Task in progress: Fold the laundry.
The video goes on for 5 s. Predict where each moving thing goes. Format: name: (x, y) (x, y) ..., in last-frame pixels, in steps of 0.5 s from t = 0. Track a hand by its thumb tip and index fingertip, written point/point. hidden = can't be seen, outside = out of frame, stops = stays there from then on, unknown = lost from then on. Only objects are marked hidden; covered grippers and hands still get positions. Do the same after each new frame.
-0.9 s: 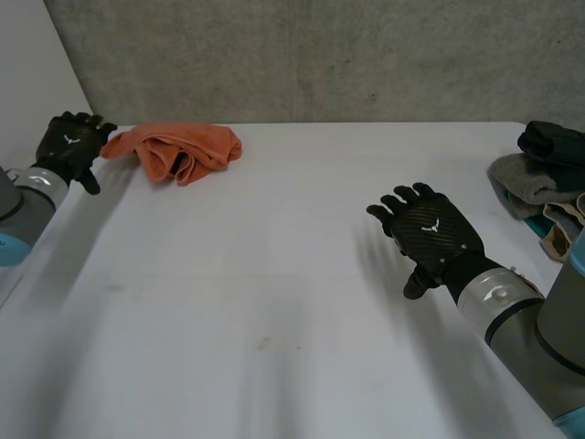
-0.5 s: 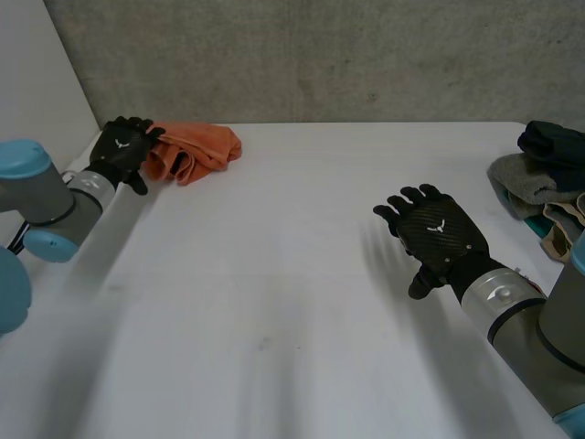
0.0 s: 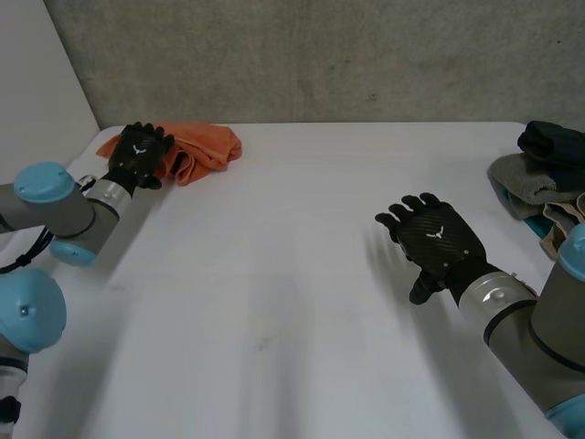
orange towel: (177, 149) (177, 149) (177, 149) (177, 149) (178, 149) (173, 141) (219, 198) (263, 266) (271, 284) (272, 283) (268, 239)
left robot hand: (159, 186)/(172, 138) (143, 169)/(157, 105) (142, 165)/(155, 113) (152, 170)/(161, 149) (143, 152)/(152, 139) (131, 104)/(134, 92) (264, 118)/(266, 101) (265, 185)/(284, 122) (203, 259)/(228, 192) (201, 253)/(211, 222) outside
right robot hand: (414, 300)/(377, 217) (416, 299)/(378, 215) (417, 300)/(379, 217) (418, 303)/(381, 221) (420, 305)/(381, 223) (424, 304)/(384, 223) (428, 301)/(389, 219) (420, 312)/(381, 226) (389, 364)/(351, 272) (383, 362)/(349, 273) (403, 289)/(376, 217)

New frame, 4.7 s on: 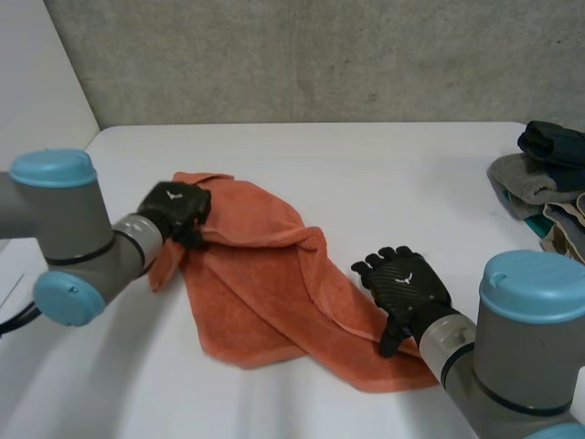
orange towel: (272, 283) (265, 210) (258, 138) (251, 66) (268, 118) (284, 170) (296, 218) (290, 201) (284, 58) (312, 235) (321, 263)
left robot hand: (200, 243)/(203, 226) outside outside outside outside outside (77, 188)/(79, 177) (83, 170)/(90, 156) outside (99, 344)/(110, 329) (127, 259)/(136, 245)
right robot hand: (385, 353)/(353, 267) (415, 246)/(391, 184) (445, 140)/(430, 101) (475, 33)/(468, 18) (489, 88)/(480, 73) (503, 143)/(492, 129) (512, 183)/(500, 168) (512, 132)/(499, 119) (532, 48)/(525, 42) (520, 256)/(506, 246) (506, 239)/(492, 220)

